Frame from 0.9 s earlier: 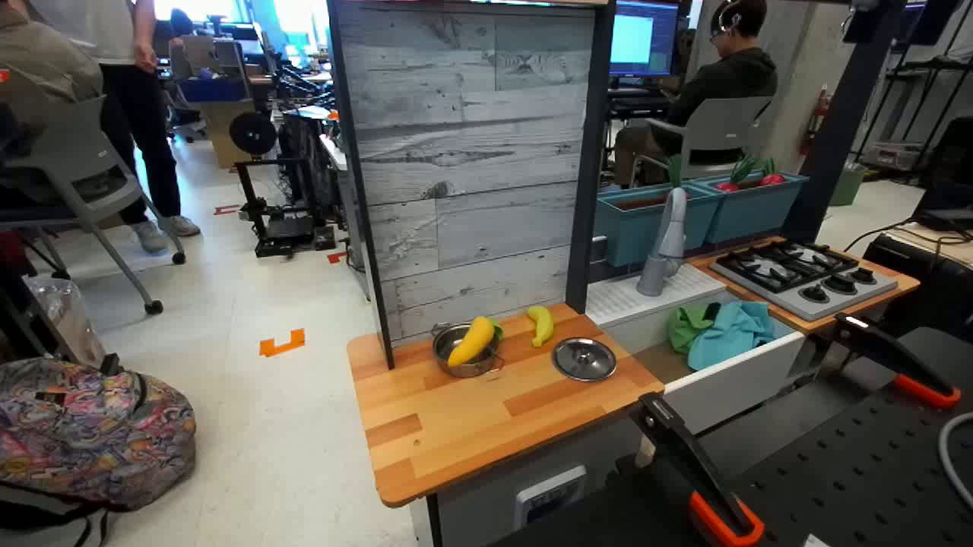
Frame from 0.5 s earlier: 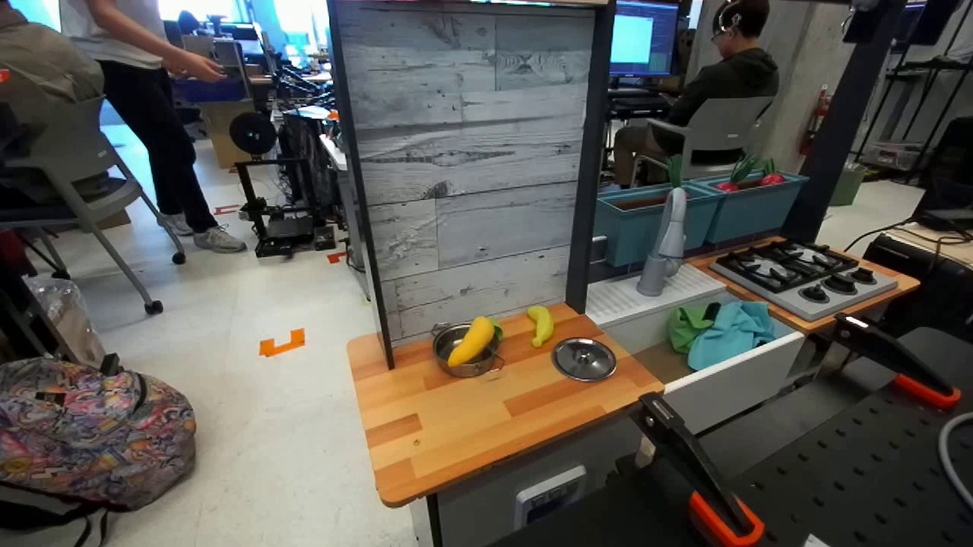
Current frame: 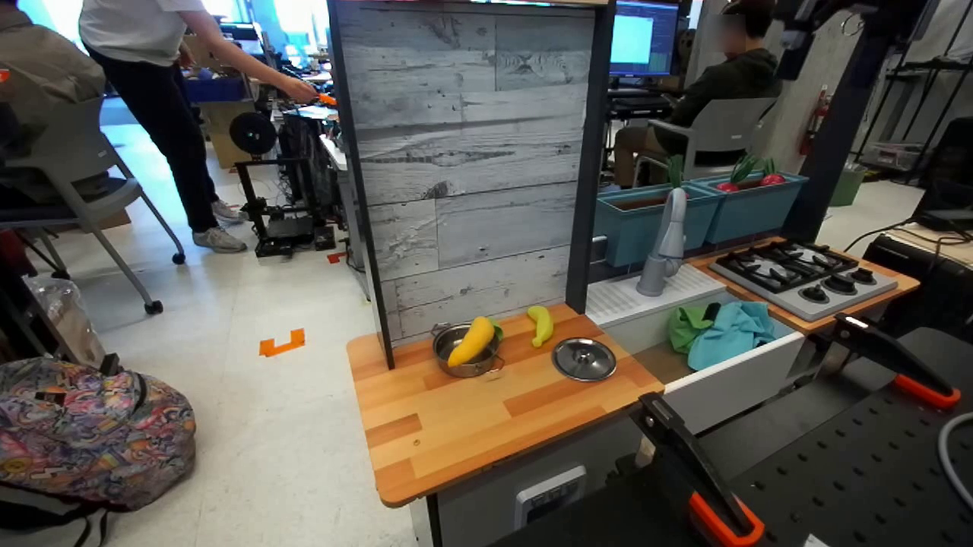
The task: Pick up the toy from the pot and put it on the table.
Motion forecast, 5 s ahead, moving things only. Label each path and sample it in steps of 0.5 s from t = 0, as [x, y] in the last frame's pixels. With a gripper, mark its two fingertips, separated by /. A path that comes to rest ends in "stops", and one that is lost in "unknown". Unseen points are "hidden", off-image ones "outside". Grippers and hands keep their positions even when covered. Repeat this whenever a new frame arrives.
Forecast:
yellow plush carrot toy: [474, 340] [474, 340] [474, 340] [474, 340] [474, 340] [474, 340] [477, 343] [484, 336] [494, 327] [510, 322] [539, 327]
gripper: [858, 86]/[792, 80] [740, 176]/[671, 176] [662, 249]/[596, 253] [592, 282]/[530, 286] [540, 298]/[481, 303] [515, 318]/[457, 324] [501, 336]/[462, 341] [486, 345]/[477, 347] [489, 342]/[482, 344] [522, 312]/[516, 313] [562, 315]/[555, 315]

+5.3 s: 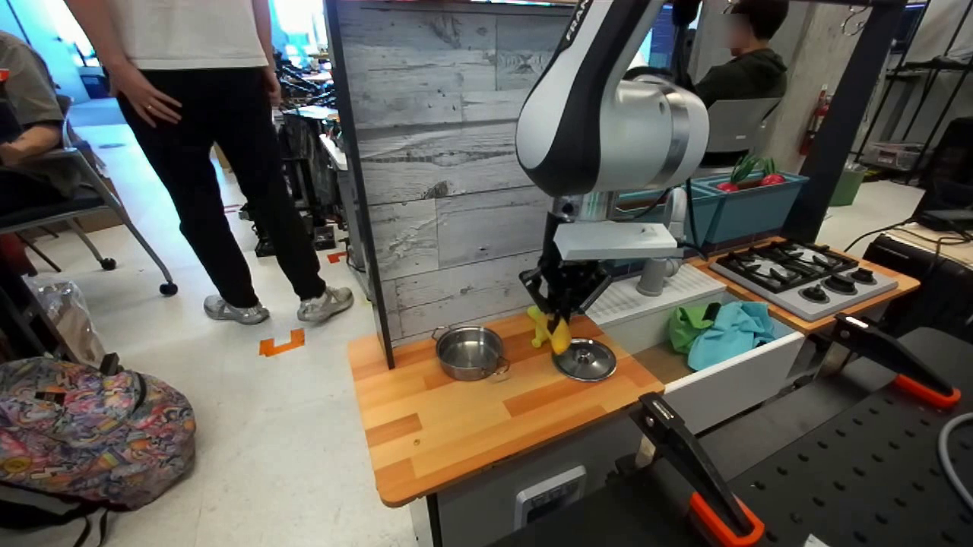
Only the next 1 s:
yellow plush carrot toy: [555, 330] [541, 354] [537, 362]
gripper: [561, 331]/[555, 332] [546, 356]/[540, 357] [553, 351]/[523, 357]

